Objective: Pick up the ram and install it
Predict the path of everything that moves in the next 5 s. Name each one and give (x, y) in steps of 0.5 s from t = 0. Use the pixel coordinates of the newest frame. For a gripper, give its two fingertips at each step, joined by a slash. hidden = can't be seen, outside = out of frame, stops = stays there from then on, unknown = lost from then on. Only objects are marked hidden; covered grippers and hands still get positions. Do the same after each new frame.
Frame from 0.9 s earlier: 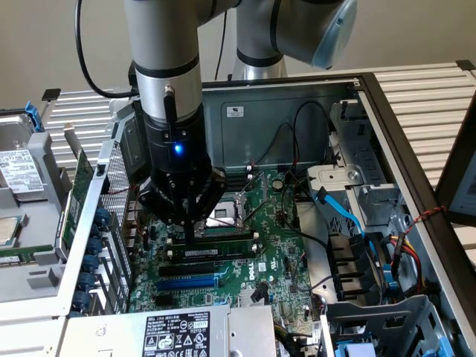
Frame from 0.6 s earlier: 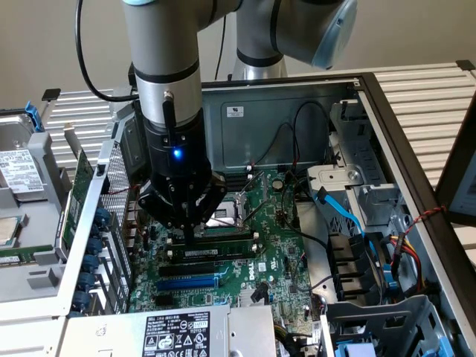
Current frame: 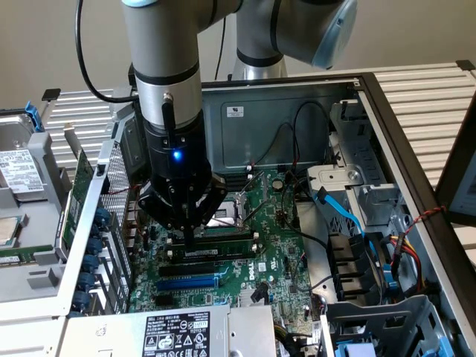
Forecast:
black robot gripper: (187, 248)/(192, 247) (187, 248)/(192, 247) (187, 248)/(192, 248) (187, 248)/(192, 248) (187, 248)/(192, 248) (187, 248)/(191, 248) (187, 248)/(191, 248) (187, 247)/(192, 247) (188, 245)/(193, 244) (200, 240)/(205, 239) (207, 237)/(212, 236)

